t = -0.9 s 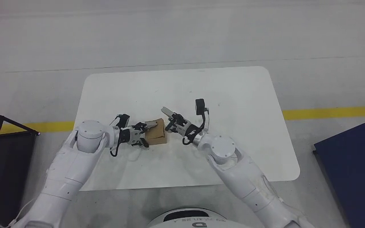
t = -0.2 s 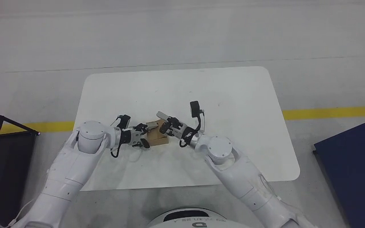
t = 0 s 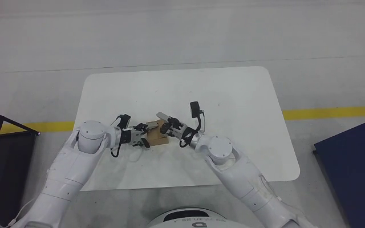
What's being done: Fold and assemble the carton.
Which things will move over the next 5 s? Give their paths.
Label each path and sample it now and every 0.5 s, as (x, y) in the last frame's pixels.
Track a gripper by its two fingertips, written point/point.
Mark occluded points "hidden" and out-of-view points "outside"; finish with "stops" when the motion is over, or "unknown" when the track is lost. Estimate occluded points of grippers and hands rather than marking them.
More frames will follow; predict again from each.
robot's left gripper: (147, 145)/(158, 122) (148, 146)/(159, 122) (145, 134)/(146, 109) (127, 134)/(121, 109) stops
robot's right gripper: (158, 112)/(164, 128) (159, 114)/(165, 130) (155, 110)/(159, 119) (153, 117)/(154, 117) (156, 122)/(156, 122) (156, 123)/(156, 123) (156, 124)/(157, 124) (183, 121)/(184, 121) (175, 131)/(175, 131) (164, 135)/(164, 135) (182, 122)/(182, 123)

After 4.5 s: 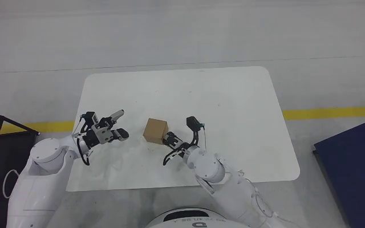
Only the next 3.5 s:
small brown cardboard carton: (156, 131) (156, 131) (156, 131) (157, 130) (159, 127) (161, 124) (160, 125) (159, 126)
robot's left gripper: (127, 134)/(121, 109) (127, 134)/(121, 109) (129, 139)/(120, 115) (140, 141)/(137, 116) (143, 126)/(147, 102) (144, 119)/(145, 94) (142, 126)/(144, 102) (146, 121)/(148, 96)
robot's right gripper: (164, 135)/(164, 135) (182, 122)/(182, 123) (175, 126)/(175, 126) (174, 126)/(174, 126) (175, 130)/(175, 130) (179, 131)/(179, 131) (175, 115)/(175, 115) (174, 112)/(174, 112)

